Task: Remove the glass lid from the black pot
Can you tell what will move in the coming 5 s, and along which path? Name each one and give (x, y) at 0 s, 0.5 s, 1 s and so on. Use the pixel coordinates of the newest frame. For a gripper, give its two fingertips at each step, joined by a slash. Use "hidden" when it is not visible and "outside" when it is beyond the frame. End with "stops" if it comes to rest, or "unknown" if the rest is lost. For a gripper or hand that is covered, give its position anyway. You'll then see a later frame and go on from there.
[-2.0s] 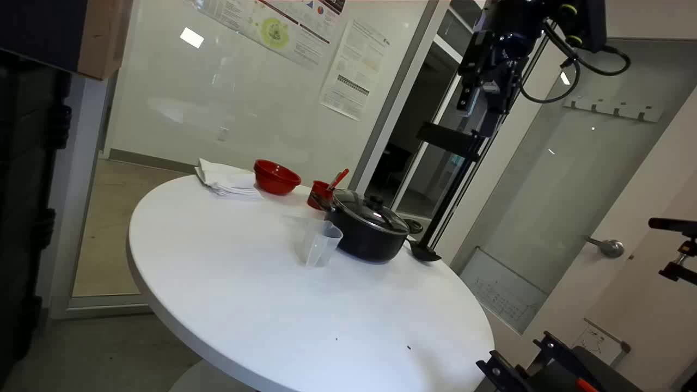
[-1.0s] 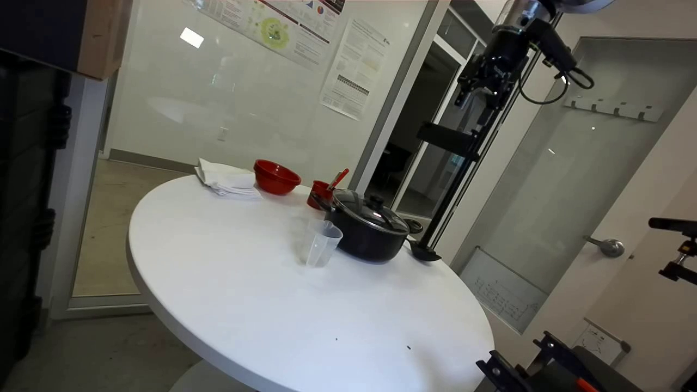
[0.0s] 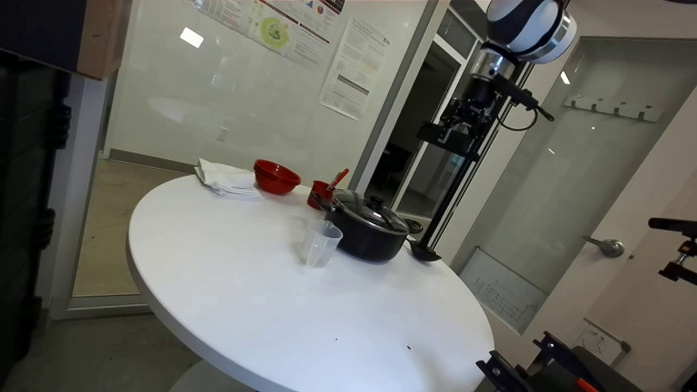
gripper: (463, 151)/(442, 144) (436, 169)/(416, 165) (400, 173)/(383, 170) (399, 189)/(382, 187) (399, 201)/(385, 200) (397, 206)/(392, 206) (396, 205)/(394, 205) (388, 195)/(378, 198) (387, 198)/(374, 202) (394, 203)/(385, 205) (395, 200)/(384, 203)

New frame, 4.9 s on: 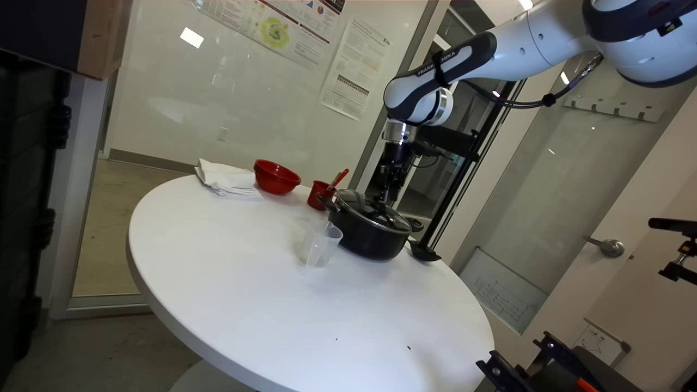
glass lid: (375, 210) (375, 210) (375, 210) (375, 210) (375, 210) (375, 208) (378, 187) (351, 177) (325, 168) (283, 167) (221, 188)
gripper: (394, 201)/(384, 204) (396, 199)/(383, 202) (391, 191)/(378, 194) (389, 188)/(375, 191) (391, 200)/(379, 203) (386, 202)/(379, 203) (390, 180)/(383, 180) (386, 140)/(379, 138) (349, 141)/(342, 139) (304, 150)/(296, 151) (245, 168)/(233, 173)

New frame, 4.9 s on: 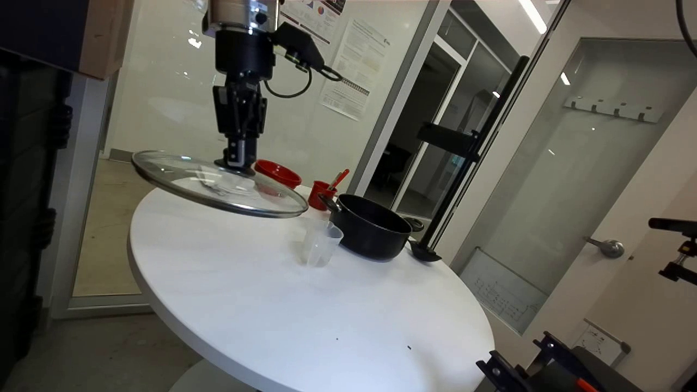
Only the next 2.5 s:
glass lid: (220, 184) (230, 216) (241, 248) (244, 253) (248, 257) (252, 261)
gripper: (250, 162)/(238, 167) (249, 210)/(238, 217) (264, 226)/(253, 234) (280, 225)/(270, 232) (276, 239)/(265, 247) (277, 237)/(262, 247)

